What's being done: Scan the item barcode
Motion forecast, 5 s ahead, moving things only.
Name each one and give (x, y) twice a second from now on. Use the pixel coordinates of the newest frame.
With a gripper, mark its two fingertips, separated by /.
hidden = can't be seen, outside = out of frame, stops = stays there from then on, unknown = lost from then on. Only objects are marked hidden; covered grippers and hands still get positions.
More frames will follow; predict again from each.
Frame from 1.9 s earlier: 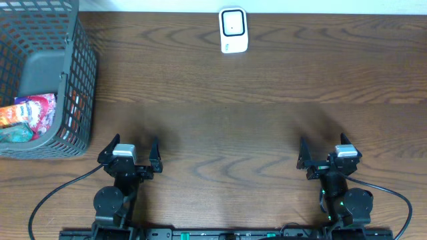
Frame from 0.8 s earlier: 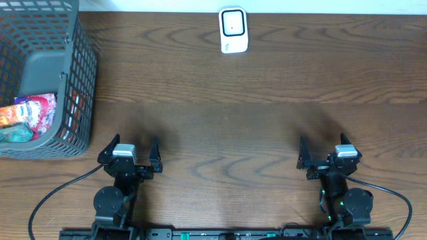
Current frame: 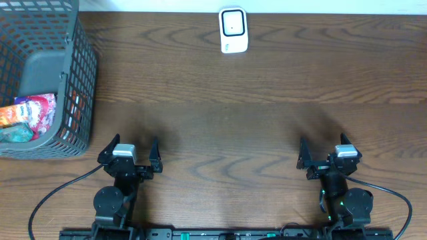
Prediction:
robot's left gripper: (121, 136)/(156, 138) (121, 136)/(156, 138) (121, 136)/(156, 138) (121, 135)/(156, 137) (128, 123)/(164, 136) (121, 111)/(160, 123) (140, 80)/(177, 98) (86, 40)/(130, 37) (12, 40)/(50, 15) outside/(3, 40) outside/(29, 67)

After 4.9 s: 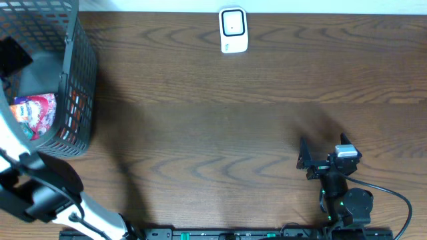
small orange tissue pack: (15, 114) (15, 114) hidden hidden hidden hidden (4, 49) (5, 50) hidden hidden (171, 22)
pink and purple packet: (36, 116) (36, 116) (36, 116) (36, 116) (36, 117) (32, 105) (43, 93) (60, 98) stops
teal packet: (13, 134) hidden hidden hidden hidden hidden (31, 123) (36, 123) (36, 123) hidden (35, 123)
robot's left gripper: outside/(23, 61) (8, 98)/(40, 81) (13, 121)/(47, 108) (9, 121)/(32, 112) (19, 128)/(32, 123) (22, 120)/(23, 120) (14, 67)/(15, 66) (21, 66)/(22, 65) (10, 47)/(11, 46) (39, 14)/(41, 13) (153, 23)/(154, 23)

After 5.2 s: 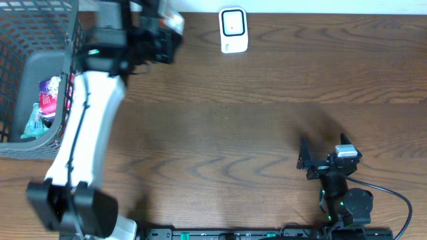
small orange tissue pack: (171, 22) (223, 65) (228, 77) (234, 89) (238, 97) stops
pink and purple packet: (60, 97) (60, 97) (60, 97) (60, 97) (60, 97) (60, 97) (60, 97) (60, 97) (55, 90) (47, 78) (30, 43)
robot's left gripper: (186, 42)/(187, 42) (224, 83)/(226, 83) (224, 87)/(234, 91) (190, 46)/(215, 54) (95, 12)/(124, 5) (7, 39)/(23, 7) (7, 100)/(16, 63) (37, 119)/(44, 87) (57, 121)/(62, 92) (59, 105)/(60, 101) (7, 62)/(7, 57)

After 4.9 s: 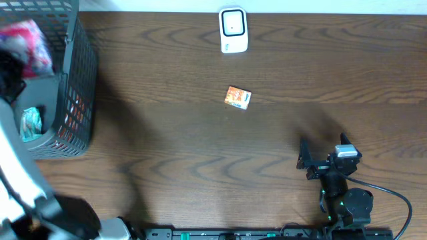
small orange tissue pack: (238, 97) (238, 97) (238, 97) (238, 97) (238, 97) (244, 97) (247, 95) (251, 94) stops
pink and purple packet: (25, 49) (47, 20) (159, 34) (196, 69) (203, 91) (213, 97) (213, 94) stops
robot's left gripper: (17, 69)/(17, 64) (34, 19)/(36, 15) (149, 25)/(153, 24) (188, 70)/(192, 70) (189, 87)/(193, 87) (210, 87)/(214, 88) (207, 83)/(214, 85) (187, 59)/(214, 66) (130, 29)/(169, 31) (89, 48)/(127, 37) (89, 49)/(127, 37)

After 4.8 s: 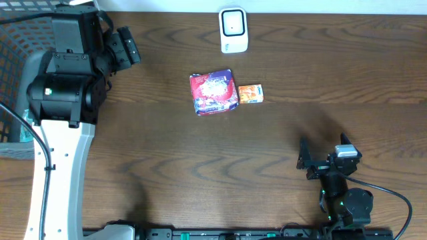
teal packet: (31, 125) (31, 125) (31, 125) (31, 125) (31, 125) (31, 125) (31, 125) (31, 125) (33, 124) (36, 117) (33, 85)
robot's left gripper: (89, 49)/(127, 37) (89, 49)/(127, 37) (89, 49)/(127, 37) (45, 41)/(82, 22) outside outside/(10, 81) (11, 122)/(37, 102) (21, 129)/(46, 110) (27, 132)/(48, 117) (38, 126)/(40, 124) (25, 75)/(27, 73)

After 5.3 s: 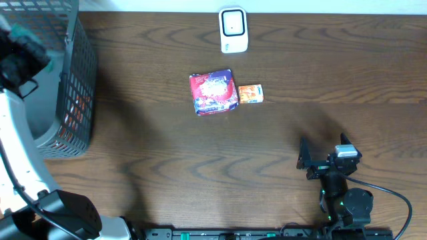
pink and purple packet: (214, 92) (214, 92) (214, 92) (214, 92) (214, 92) (222, 93) (226, 93) stops
teal packet: (31, 47) (85, 27) (128, 24) (165, 46) (181, 84) (192, 90) (195, 90) (182, 91) (187, 90) stops
grey plastic basket: (39, 79) (48, 77) stops
robot's left gripper: (45, 50)/(47, 48) (98, 27)/(100, 26) (130, 27)/(132, 26) (172, 49)/(174, 49) (179, 87)/(182, 87) (193, 91)/(196, 91) (197, 91)/(199, 91) (174, 90)/(189, 91) (170, 75)/(189, 76) (118, 29)/(143, 25) (31, 39)/(56, 25)

